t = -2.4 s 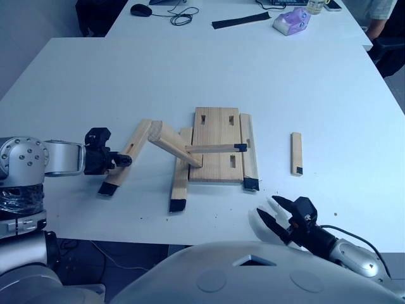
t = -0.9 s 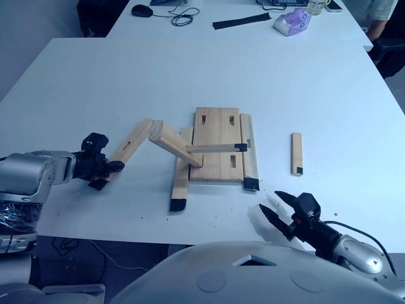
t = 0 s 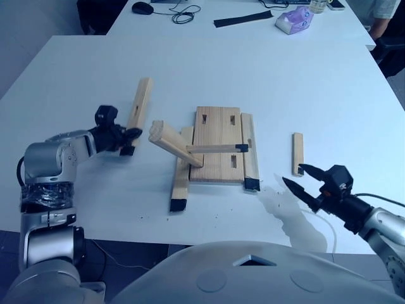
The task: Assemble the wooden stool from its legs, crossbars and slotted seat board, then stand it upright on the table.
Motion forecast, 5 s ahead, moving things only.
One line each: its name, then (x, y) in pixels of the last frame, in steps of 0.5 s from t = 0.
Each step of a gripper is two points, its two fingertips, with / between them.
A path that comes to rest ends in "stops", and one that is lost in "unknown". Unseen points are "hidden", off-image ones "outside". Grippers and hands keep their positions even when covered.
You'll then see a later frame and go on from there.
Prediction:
wooden stool leg: (137, 116) (166, 13) (250, 30) (252, 36) (254, 41) (257, 46) (262, 51) (267, 55) (265, 58) (269, 54) (279, 51)
left gripper: (134, 129)/(142, 131) (163, 13)/(177, 22) (237, 31)/(250, 58) (238, 43)/(250, 70) (238, 56)/(250, 83) (239, 68)/(250, 94) (240, 77)/(250, 104) (241, 86)/(249, 113) (239, 89)/(246, 117) (242, 85)/(249, 113) (242, 77)/(245, 98)
right gripper: (282, 177)/(298, 165) (321, 111)/(337, 98) (286, 52)/(294, 30) (278, 60)/(285, 35) (270, 68)/(276, 40) (261, 76)/(265, 46) (250, 87)/(250, 57) (239, 98)/(235, 67) (232, 98)/(228, 73) (235, 94)/(233, 70) (244, 86)/(246, 65)

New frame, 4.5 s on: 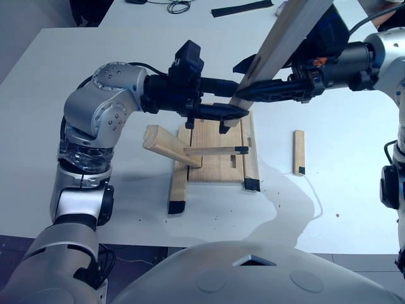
wooden stool leg: (269, 54) (279, 51) (313, 43) (301, 116) (271, 145) (269, 146) (269, 149) (270, 153) (268, 153) (267, 154) (265, 156)
wooden stool leg: (170, 147) (170, 147) (170, 147) (170, 147) (170, 147) (169, 147) (169, 148) (168, 151) (167, 156) (166, 157) (165, 161)
slotted wooden seat board: (216, 143) (216, 143) (216, 143) (216, 143) (216, 143) (216, 143) (217, 145) (219, 149) (217, 151) (217, 152) (215, 153)
short wooden crossbar: (216, 151) (216, 151) (216, 151) (216, 151) (216, 151) (215, 151) (215, 153) (215, 159) (214, 162) (213, 163) (212, 165)
left gripper: (242, 85)/(249, 113) (242, 77)/(245, 98) (204, 59)/(213, 82) (175, 77)/(186, 97) (182, 79)/(190, 99) (187, 79)/(194, 99) (192, 79)/(198, 100) (200, 80)/(205, 102) (222, 65)/(224, 93) (224, 107)/(217, 139) (226, 125)/(216, 157)
right gripper: (235, 94)/(233, 70) (244, 86)/(246, 65) (277, 67)/(284, 46) (264, 137)/(269, 117) (240, 161)/(245, 143) (239, 161)/(244, 143) (239, 163)/(244, 145) (241, 169)/(244, 150) (240, 171)/(241, 152) (239, 171)/(239, 152) (237, 173)/(238, 154)

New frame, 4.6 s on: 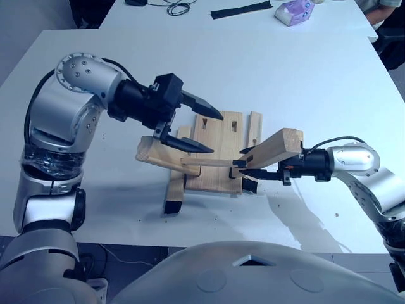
wooden stool leg: (267, 154) (265, 156) (262, 159) (258, 161) (254, 165) (249, 168) (249, 168) (247, 167) (239, 163) (252, 157) (264, 150)
wooden stool leg: (166, 157) (164, 162) (162, 166) (158, 171) (154, 176) (150, 181) (150, 180) (152, 176) (146, 176) (161, 164) (176, 152)
wooden stool leg: (178, 170) (178, 170) (177, 170) (175, 170) (171, 171) (168, 172) stops
slotted wooden seat board: (216, 152) (215, 154) (213, 156) (210, 158) (207, 160) (203, 161) (203, 161) (202, 161) (197, 160) (209, 154) (221, 148)
short wooden crossbar: (213, 163) (212, 166) (210, 169) (207, 171) (204, 174) (200, 177) (200, 177) (201, 174) (194, 173) (207, 164) (220, 155)
left gripper: (223, 119)/(214, 151) (226, 126)/(217, 158) (229, 133)/(219, 165) (229, 126)/(222, 157) (229, 110)/(224, 141) (228, 94)/(226, 125) (215, 138)/(203, 170) (217, 144)/(206, 174) (221, 141)/(211, 170) (194, 103)/(195, 130) (168, 70)/(181, 95)
right gripper: (239, 171)/(239, 152) (237, 174)/(237, 155) (235, 176)/(235, 157) (232, 179)/(232, 160) (229, 182)/(227, 163) (225, 185)/(223, 165) (225, 185)/(223, 165) (224, 184)/(222, 165) (218, 182)/(216, 162) (229, 175)/(228, 156) (240, 167)/(240, 149)

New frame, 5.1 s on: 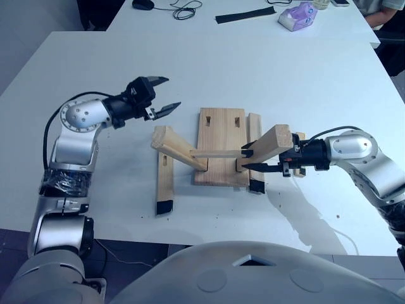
wooden stool leg: (265, 148) (264, 146) (263, 143) (262, 143) (275, 141) (275, 141) (269, 142) (268, 147) (269, 149) stops
wooden stool leg: (178, 149) (178, 144) (177, 138) (177, 138) (188, 140) (189, 154) (181, 154) (181, 152) stops
wooden stool leg: (256, 153) (257, 152) (258, 152) (257, 152) (273, 150) (277, 149) stops
short wooden crossbar: (221, 153) (221, 150) (220, 146) (220, 146) (231, 147) (230, 153) (224, 154) stops
left gripper: (169, 79)/(181, 103) (172, 82)/(185, 104) (175, 85)/(189, 106) (125, 75)/(150, 86) (169, 97)/(190, 114) (187, 104)/(206, 123) (177, 105)/(197, 123) (155, 80)/(178, 96) (145, 42)/(171, 54) (144, 0)/(173, 6) (175, 49)/(197, 72)
right gripper: (241, 166)/(241, 148) (247, 168)/(250, 151) (252, 171)/(258, 154) (327, 113)/(346, 113) (291, 90)/(314, 92) (270, 98)/(291, 99) (264, 106)/(285, 104) (290, 90)/(314, 88) (279, 70)/(304, 65) (240, 51)/(263, 39) outside

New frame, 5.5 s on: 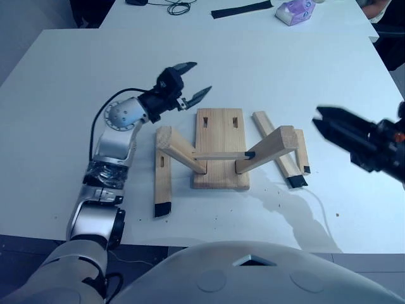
wooden stool leg: (268, 150) (268, 150) (263, 141) (252, 115) (240, 80) (245, 78) (248, 70) (250, 61) (251, 54) stops
wooden stool leg: (180, 151) (180, 151) (179, 148) (184, 137) (202, 120) (212, 123) (228, 117) (244, 106) (258, 94) (268, 89) (275, 91)
slotted wooden seat board: (220, 148) (220, 148) (216, 145) (206, 134) (196, 121) (200, 121) (205, 119) (210, 116) (216, 112) (220, 111) (222, 115)
short wooden crossbar: (223, 156) (223, 156) (221, 150) (218, 131) (220, 105) (227, 103) (236, 95) (244, 87) (251, 80) (256, 78) (259, 80)
left gripper: (197, 63)/(212, 86) (224, 89)/(230, 112) (224, 103)/(227, 126) (206, 106)/(210, 128) (197, 104)/(204, 130) (208, 102)/(211, 128) (214, 100)/(219, 123) (208, 88)/(215, 110) (194, 71)/(202, 93) (193, 80)/(198, 102) (202, 98)/(204, 122)
right gripper: (312, 120)/(316, 107) (259, 190)/(261, 170) (227, 204)/(229, 185) (218, 180)/(225, 164) (218, 148)/(230, 136) (200, 155)/(212, 142) (195, 148)/(208, 135) (203, 135)/(217, 122) (214, 126)/(229, 112) (226, 113)/(243, 99) (237, 114)/(254, 100)

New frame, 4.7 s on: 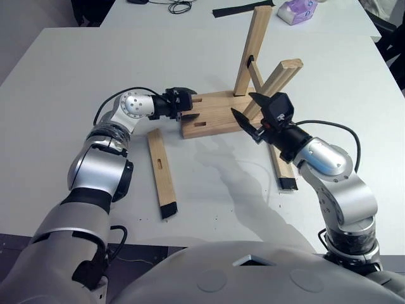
wooden stool leg: (253, 51) (250, 54) (248, 55) (247, 55) (246, 56) (239, 60) (238, 61) (234, 61) (225, 61) (197, 79) (198, 79)
wooden stool leg: (271, 89) (277, 92) (278, 92) (277, 92) (280, 92) (285, 91) (287, 90) (284, 89) (280, 79) (259, 75) (260, 75)
slotted wooden seat board: (221, 112) (223, 118) (223, 120) (223, 120) (225, 122) (227, 131) (228, 133) (226, 133) (227, 132) (231, 143) (231, 143)
short wooden crossbar: (258, 79) (259, 81) (259, 81) (258, 81) (259, 81) (258, 82) (258, 82) (255, 82) (250, 77) (228, 85) (228, 85)
left gripper: (197, 92)/(200, 115) (205, 102)/(207, 127) (199, 92)/(204, 115) (190, 84)/(196, 105) (187, 91)/(192, 112) (190, 114)/(192, 136) (202, 123)/(205, 147) (180, 91)/(187, 111) (199, 115)/(198, 136) (209, 137)/(204, 158) (198, 98)/(201, 123)
right gripper: (231, 108)/(249, 93) (241, 119)/(258, 105) (244, 134)/(259, 121) (241, 145)/(254, 132) (241, 148)/(253, 136) (246, 146)/(259, 134) (254, 145)/(268, 135) (249, 144)/(263, 133) (252, 134)/(266, 125) (253, 134)/(267, 124) (257, 135)/(270, 124)

